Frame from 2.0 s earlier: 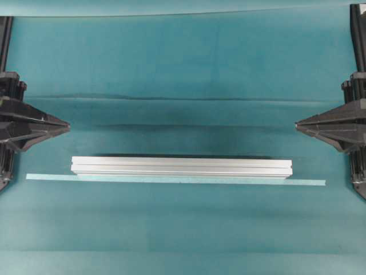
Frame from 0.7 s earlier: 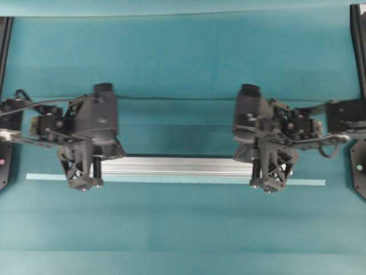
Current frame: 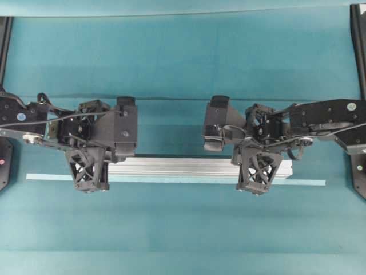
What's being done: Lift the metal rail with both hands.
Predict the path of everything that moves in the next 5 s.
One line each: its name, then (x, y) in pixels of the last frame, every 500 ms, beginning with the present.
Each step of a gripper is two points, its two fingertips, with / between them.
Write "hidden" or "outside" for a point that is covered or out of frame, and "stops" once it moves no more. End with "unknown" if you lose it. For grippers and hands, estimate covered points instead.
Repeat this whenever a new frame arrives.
silver metal rail: (182, 167) (182, 167) (182, 167) (182, 167) (182, 167) (182, 167) (182, 167) (182, 166) (181, 161) (179, 152) (181, 139)
robot's left gripper: (132, 160)/(132, 160) (133, 147)/(131, 177) (135, 146)/(132, 183) (141, 151)/(138, 187) (143, 154)/(140, 189) (143, 157)/(141, 185) (140, 165)/(139, 178) (139, 164)/(138, 177) (136, 156)/(135, 170) (128, 147)/(128, 162) (129, 133)/(129, 149)
robot's right gripper: (231, 165)/(231, 163) (229, 177)/(233, 153) (224, 183)/(227, 147) (226, 185)/(229, 151) (228, 187)/(230, 153) (230, 186)/(232, 155) (231, 178)/(232, 164) (231, 177)/(232, 163) (239, 172)/(240, 157) (242, 166)/(243, 149) (250, 154)/(251, 136)

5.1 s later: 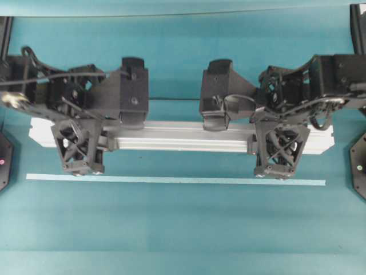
silver metal rail: (181, 136) (182, 122) (182, 115) (183, 107) (183, 105) (182, 127) (181, 140) (181, 149) (182, 156) (182, 162) (182, 164)
robot's left gripper: (128, 130)/(128, 147) (128, 115)/(127, 134) (128, 98)/(128, 119) (125, 93)/(125, 114) (129, 103)/(129, 122) (136, 126)/(135, 143) (141, 137)/(141, 152) (142, 144)/(141, 158) (144, 154)/(143, 168) (144, 160)/(144, 173) (144, 161)/(143, 174)
robot's right gripper: (250, 153)/(252, 134) (256, 142)/(257, 122) (266, 127)/(267, 105) (264, 119)/(266, 95) (262, 127)/(265, 105) (246, 146)/(248, 127) (237, 155)/(239, 138) (231, 160)/(233, 144) (229, 165)/(231, 150) (228, 173)/(230, 159) (228, 176)/(230, 161)

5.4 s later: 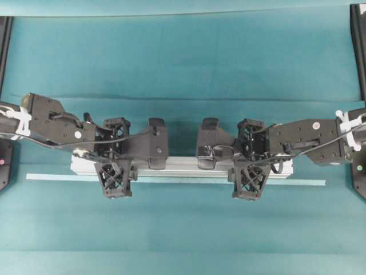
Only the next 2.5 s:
robot's left gripper: (144, 163)/(143, 176) (143, 164)/(143, 177) (145, 164)/(144, 177) (147, 154)/(146, 187) (150, 150)/(149, 185) (146, 131)/(144, 171)
robot's right gripper: (228, 177)/(229, 163) (228, 178)/(229, 163) (228, 177)/(229, 163) (226, 184)/(230, 154) (223, 181)/(227, 146) (230, 161)/(235, 123)

